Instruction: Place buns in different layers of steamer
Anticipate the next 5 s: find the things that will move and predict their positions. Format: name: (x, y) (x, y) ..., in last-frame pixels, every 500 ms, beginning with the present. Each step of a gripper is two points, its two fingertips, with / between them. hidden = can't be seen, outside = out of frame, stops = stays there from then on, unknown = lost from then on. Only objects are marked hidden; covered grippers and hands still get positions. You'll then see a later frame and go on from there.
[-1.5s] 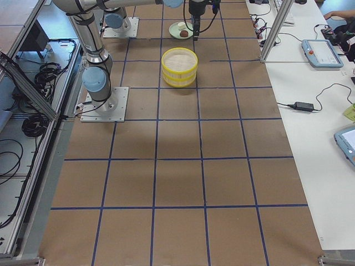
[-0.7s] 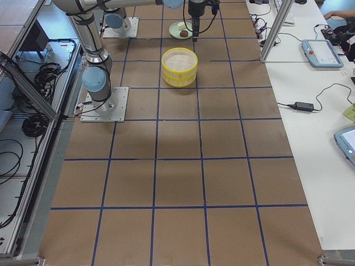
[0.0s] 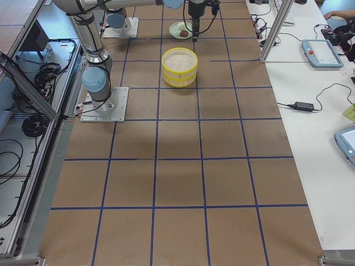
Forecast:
yellow steamer layer: (179, 63) (179, 63) (179, 63) (179, 63) (179, 63) (180, 62) (181, 62) (185, 62) (188, 73) (188, 87) (188, 87)
white bun: (181, 25) hidden hidden hidden hidden hidden (190, 12) (192, 12) hidden hidden hidden
robot's left gripper: outside (183, 8)/(183, 15) (183, 15)/(183, 21) (182, 16)/(183, 23) (180, 20)/(181, 26) (182, 22)/(183, 24) (187, 12)/(187, 13) (191, 11)/(191, 11) (190, 19)/(191, 19) (190, 40)/(191, 40) (187, 56)/(188, 57)
robot's right gripper: (194, 30)/(195, 41) (193, 32)/(193, 43) (189, 42)/(191, 53) (185, 60)/(187, 70) (183, 68)/(184, 77) (183, 71)/(183, 77) (183, 73)/(184, 74) (186, 72)/(186, 73) (189, 86)/(189, 87) (187, 100)/(187, 101) (187, 102)/(187, 103)

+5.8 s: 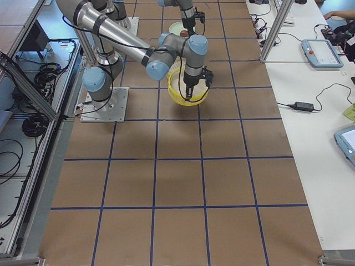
yellow steamer layer: (188, 87) (188, 76) (188, 64) (187, 59) (186, 60) (185, 60) stops
robot's left gripper: (193, 36)/(194, 43) (197, 15)/(197, 22) (190, 17)/(190, 23) (185, 21)/(185, 28) (182, 25)/(183, 31) (182, 27)/(184, 32) (184, 30)/(184, 30) (188, 19)/(188, 19) (189, 13)/(189, 14) stops
robot's right gripper: (188, 98)/(188, 99) (191, 79)/(191, 80) (188, 70)/(188, 71) (187, 71)/(187, 72) (186, 72)/(187, 73) (187, 72)/(187, 73) (187, 71)/(187, 72) (186, 71)/(186, 72) (185, 72)/(185, 73) (185, 70)/(186, 74) (192, 55)/(194, 64)

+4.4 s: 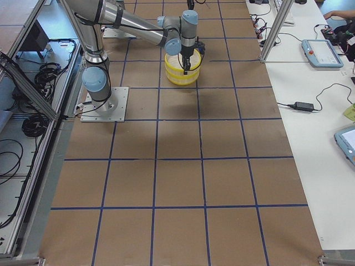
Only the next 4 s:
brown bun: hidden hidden (187, 34) (187, 38) (188, 46) (189, 53) stops
robot's left gripper: (189, 13)/(190, 14) (190, 14)/(190, 14) (187, 22)/(188, 23) (186, 39)/(187, 39) (185, 48)/(186, 49) (183, 44)/(189, 49) (183, 43)/(189, 48) (192, 27)/(195, 34) outside/(191, 5)
robot's right gripper: (185, 71)/(186, 74) (191, 58)/(193, 67) (194, 38)/(196, 48) (194, 30)/(195, 41) stops

